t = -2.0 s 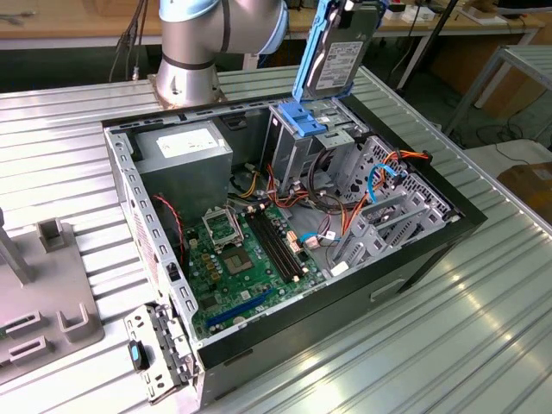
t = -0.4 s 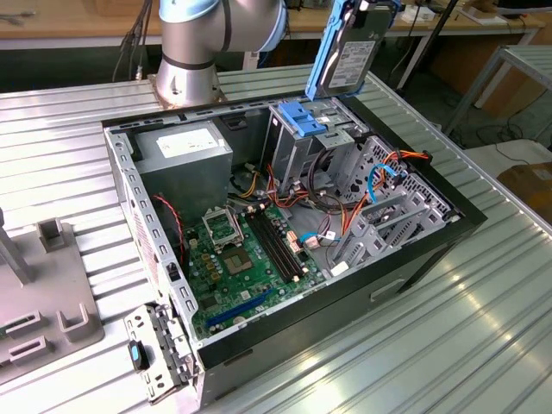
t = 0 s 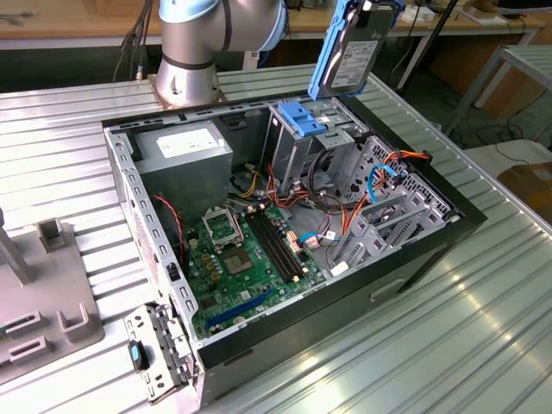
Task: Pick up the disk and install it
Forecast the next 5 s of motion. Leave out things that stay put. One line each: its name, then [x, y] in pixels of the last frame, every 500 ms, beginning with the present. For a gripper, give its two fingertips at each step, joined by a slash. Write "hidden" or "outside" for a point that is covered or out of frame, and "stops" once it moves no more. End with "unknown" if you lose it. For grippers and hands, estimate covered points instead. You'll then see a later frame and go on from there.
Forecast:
hard disk in blue caddy: [355, 45] [360, 44] [366, 46] [373, 52] [380, 59] [386, 66] [389, 70] [392, 66] [395, 66] [400, 69] [407, 76]
gripper: [347, 15]/[359, 25] [351, 15]/[363, 25] [356, 17]/[368, 27] [364, 23]/[376, 33] [372, 30]/[385, 40] [381, 36]/[395, 47] [386, 40]/[400, 51] [387, 37]/[401, 48] [392, 33]/[406, 44] [399, 38]/[414, 49] [405, 42]/[420, 54]

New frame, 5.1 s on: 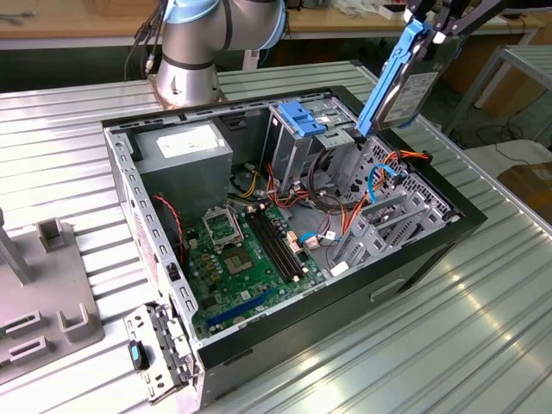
hard disk in blue caddy: [409, 78] [415, 83] [422, 89] [430, 96] [441, 107] [452, 116] [462, 126] [463, 134] [451, 141] [439, 147] [429, 152]
gripper: [407, 44]/[422, 55] [413, 48]/[429, 61] [421, 54]/[437, 67] [431, 61]/[447, 74] [442, 70]/[459, 83] [456, 80]/[474, 94] [469, 91]/[489, 105] [473, 97]/[493, 112] [455, 108]/[475, 123] [438, 118]/[456, 133] [430, 119]/[448, 134]

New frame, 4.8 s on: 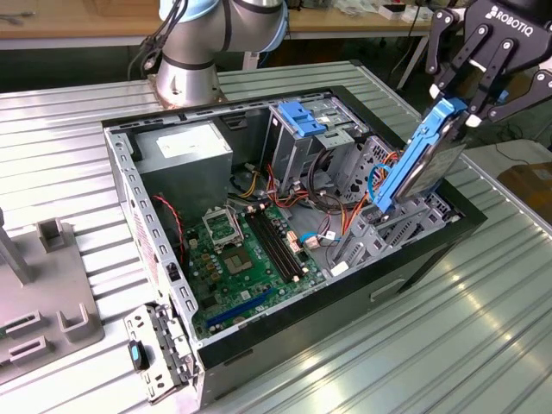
hard disk in blue caddy: [431, 151] [427, 153] [425, 155] [423, 159] [421, 162] [417, 167] [415, 169] [416, 168] [417, 167] [414, 172] [410, 179]
gripper: [433, 119]/[452, 134] [427, 122]/[445, 137] [426, 124]/[444, 139] [424, 127]/[441, 142] [421, 130]/[439, 145] [417, 137]/[434, 152] [414, 141]/[431, 156] [417, 137]/[434, 152] [416, 137]/[433, 153] [414, 142]/[431, 157] [409, 149]/[426, 164]

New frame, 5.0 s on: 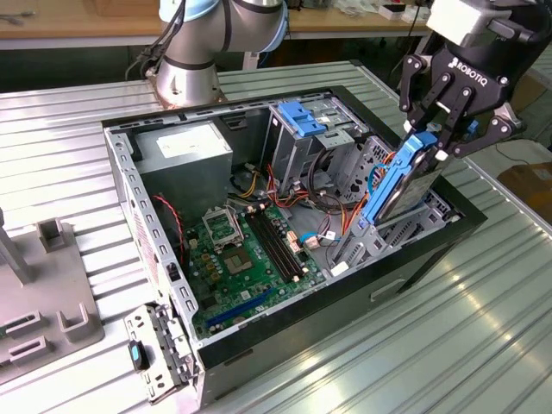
hard disk in blue caddy: [410, 179] [405, 186] [402, 192] [398, 198] [394, 206] [390, 212] [386, 218] [379, 228] [377, 232] stops
gripper: [409, 149]/[426, 164] [404, 156]/[420, 171] [400, 163]/[416, 177] [395, 171]/[410, 186] [389, 181]/[403, 196] [385, 187]/[399, 201] stops

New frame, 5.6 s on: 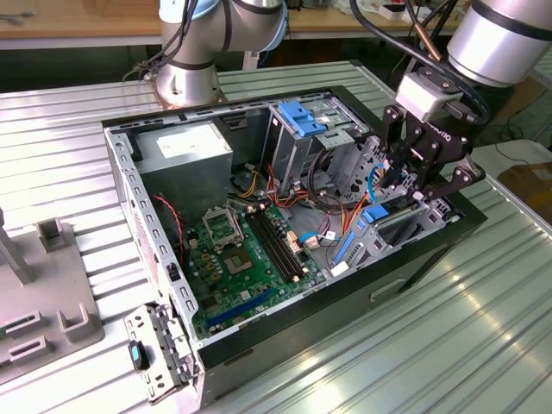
gripper: [389, 183]/[407, 201] [389, 183]/[406, 200] [389, 183]/[406, 200] [389, 182]/[407, 200] [392, 181]/[409, 198] [390, 179]/[408, 197] [388, 175]/[406, 192] [389, 174]/[406, 191] [390, 172]/[407, 189] [392, 171]/[410, 188] [400, 168]/[418, 184]

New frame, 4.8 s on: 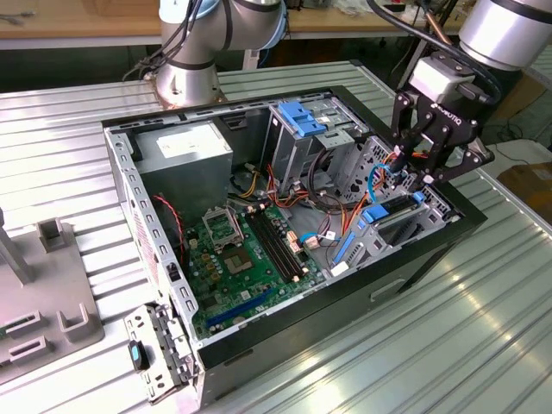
gripper: [400, 169]/[418, 185] [398, 166]/[415, 182] [399, 164]/[415, 180] [400, 169]/[417, 185] [397, 170]/[414, 186] [392, 167]/[409, 183] [394, 169]/[407, 181] [394, 169]/[407, 181] [397, 167]/[409, 180] [397, 169]/[410, 182] [401, 173]/[405, 178]

